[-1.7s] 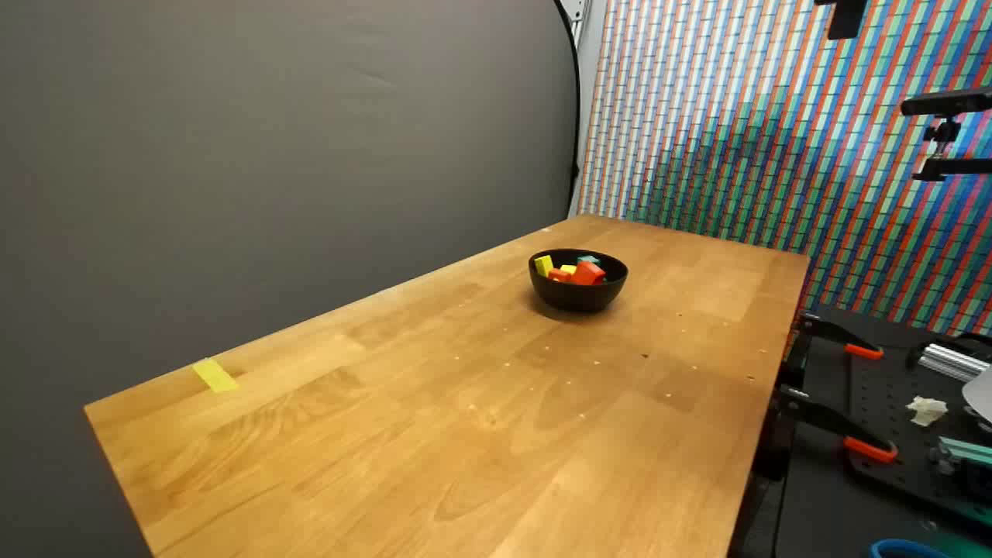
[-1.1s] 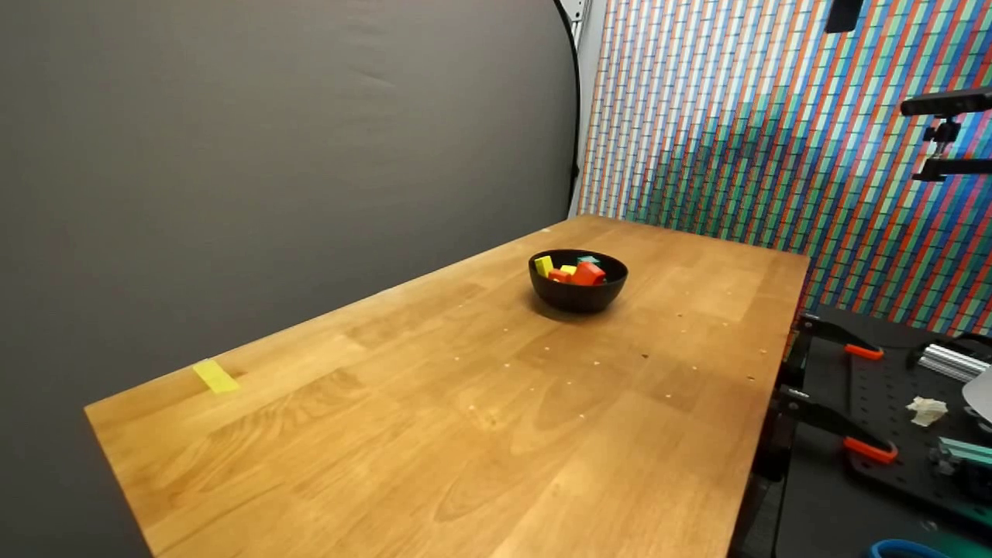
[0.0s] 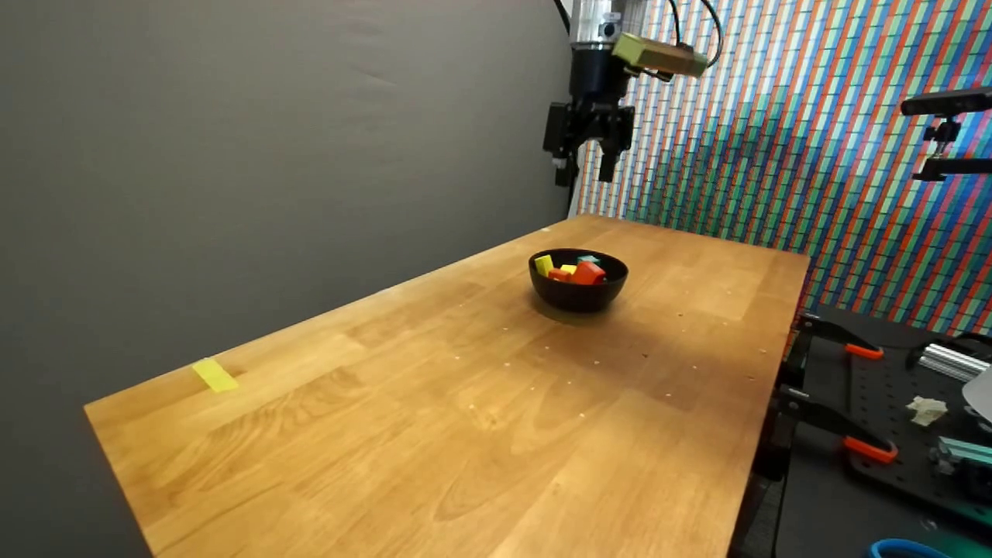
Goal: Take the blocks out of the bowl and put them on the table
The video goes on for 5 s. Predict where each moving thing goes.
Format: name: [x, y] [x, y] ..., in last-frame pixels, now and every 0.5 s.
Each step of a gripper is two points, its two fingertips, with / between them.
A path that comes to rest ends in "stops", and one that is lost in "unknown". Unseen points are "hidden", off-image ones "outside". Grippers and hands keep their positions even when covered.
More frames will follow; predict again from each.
red cube: [587, 274] [587, 274] [587, 274] [588, 275] [588, 282] [578, 327] [569, 372] [578, 369] stops
gripper: [603, 182]/[564, 187] [601, 198]/[562, 204] [600, 245]/[563, 252] [603, 273]/[573, 281] [597, 277]/[579, 281] [572, 241]/[557, 244] [592, 321]/[576, 334] [590, 286]/[559, 298] [602, 248]/[567, 255] [598, 268]/[561, 274] [600, 252]/[561, 255]

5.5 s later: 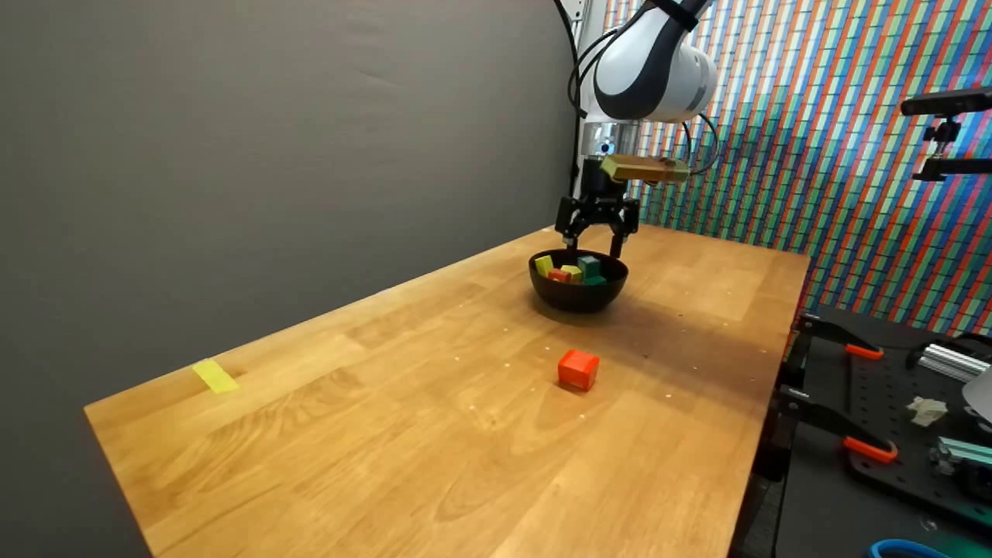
green cube: [589, 267] [588, 267] [588, 267] [589, 267] [590, 267] [587, 267] [579, 264] [548, 238] [488, 296] [481, 314] [474, 332]
gripper: [612, 257]/[572, 260] [611, 269]/[582, 271] [599, 278]/[594, 278] [603, 273]/[587, 275] [609, 259]/[571, 262] [601, 265]/[582, 266] [586, 264]/[571, 265] [557, 228]/[544, 233] [497, 285]/[486, 294] [484, 280]/[461, 297] [552, 222]/[520, 235]

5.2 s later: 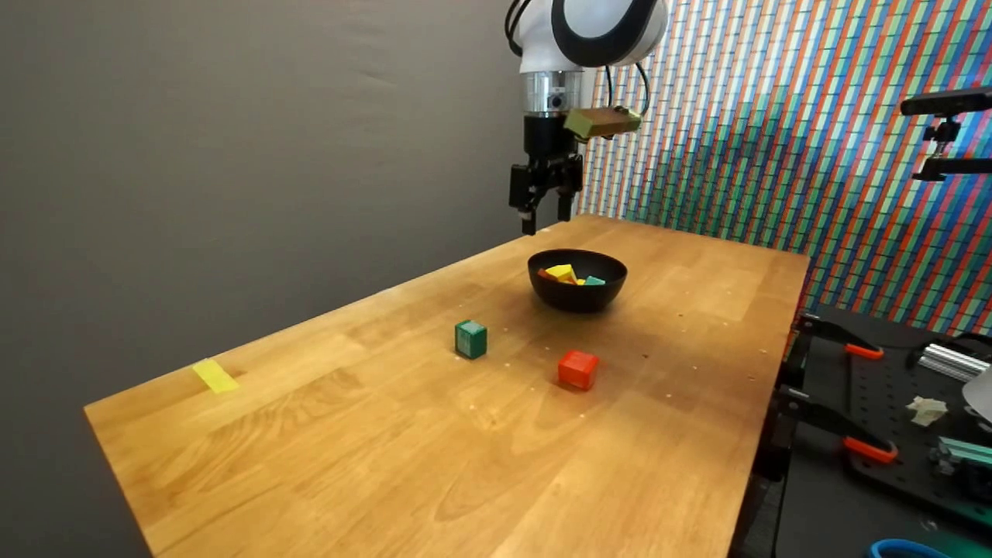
flat yellow block: [560, 271] [560, 271] [560, 271] [561, 272] [559, 273] [552, 268] [522, 238] [491, 214] [462, 272] [454, 289] [453, 291]
gripper: [562, 221]/[530, 235] [572, 239]/[537, 253] [598, 248]/[557, 255] [590, 270]/[550, 277] [577, 283]/[549, 289] [566, 281]/[549, 286] [548, 221]/[530, 224] [507, 226]/[491, 230] [477, 284]/[463, 291] [483, 272]/[460, 285] [543, 218]/[510, 225]

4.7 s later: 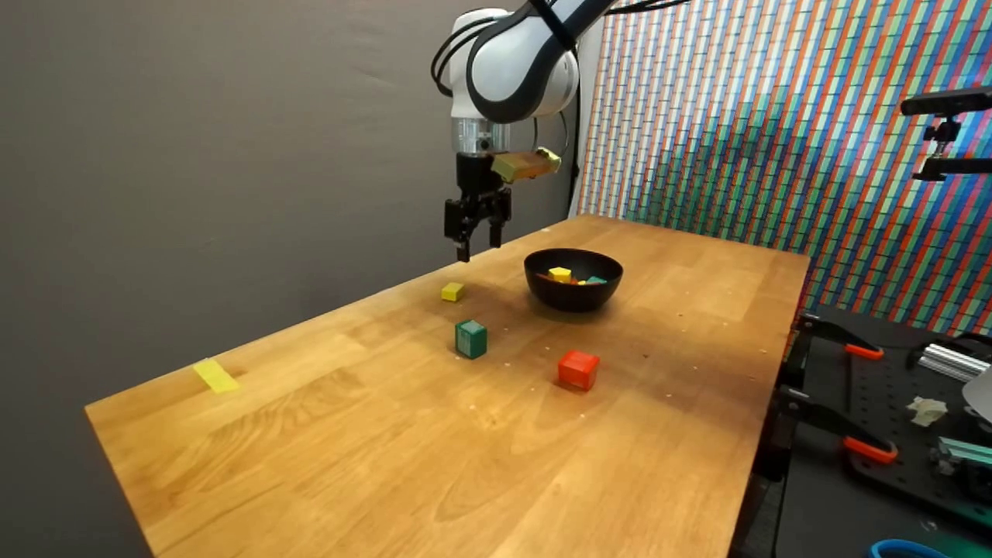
yellow cube: [560, 276] [560, 276] [560, 276] [558, 276] [555, 276] [549, 263] [546, 258] [550, 272] stops
gripper: [494, 248]/[466, 262] [573, 221]/[538, 224] [581, 239]/[546, 243] [577, 273]/[545, 280] [573, 283]/[557, 287] [563, 271]/[551, 273] [558, 227]/[545, 227] [573, 223]/[554, 224] [587, 245]/[550, 250] [574, 272]/[541, 278] [554, 271]/[532, 274]

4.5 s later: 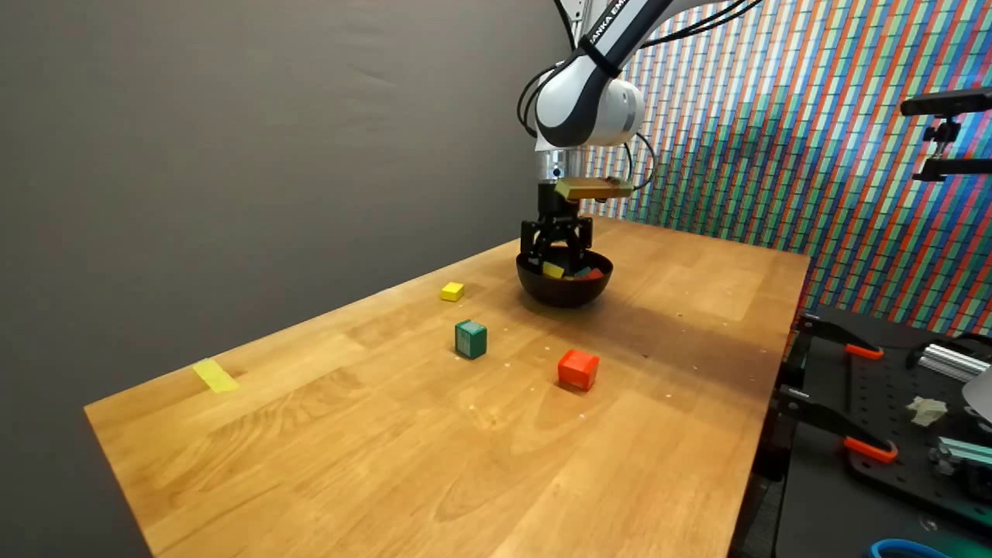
yellow cube: [552, 273] [549, 271] [545, 262] [558, 229] [603, 211] [612, 245] hidden hidden hidden hidden hidden
gripper: [573, 273]/[540, 278] [553, 271]/[532, 274] [553, 269]/[533, 272] [557, 211]/[537, 208] [617, 210]/[596, 210] [623, 240]/[599, 241] [622, 198]/[583, 206] [586, 225]/[555, 235] [579, 254]/[564, 267] [571, 255]/[563, 266] [565, 258]/[557, 273]

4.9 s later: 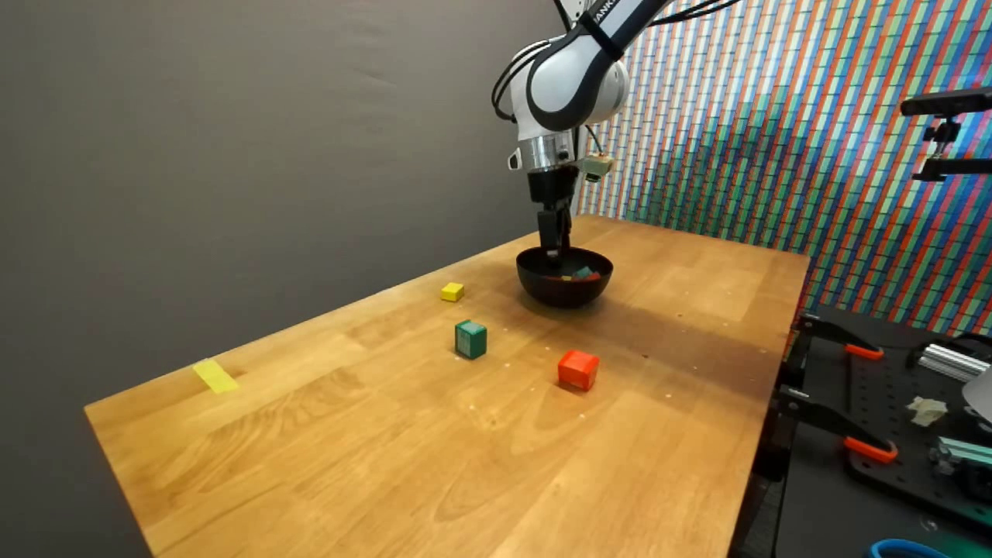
gripper: [565, 255]/[558, 269] [564, 271]/[556, 287] [564, 277]/[558, 288] [561, 279]/[559, 281] [561, 271]/[550, 283] [562, 259]/[542, 275] [556, 256]/[534, 270] [560, 267]/[539, 281] [569, 281]/[549, 296] [566, 281]/[547, 295] [550, 289]/[541, 296]

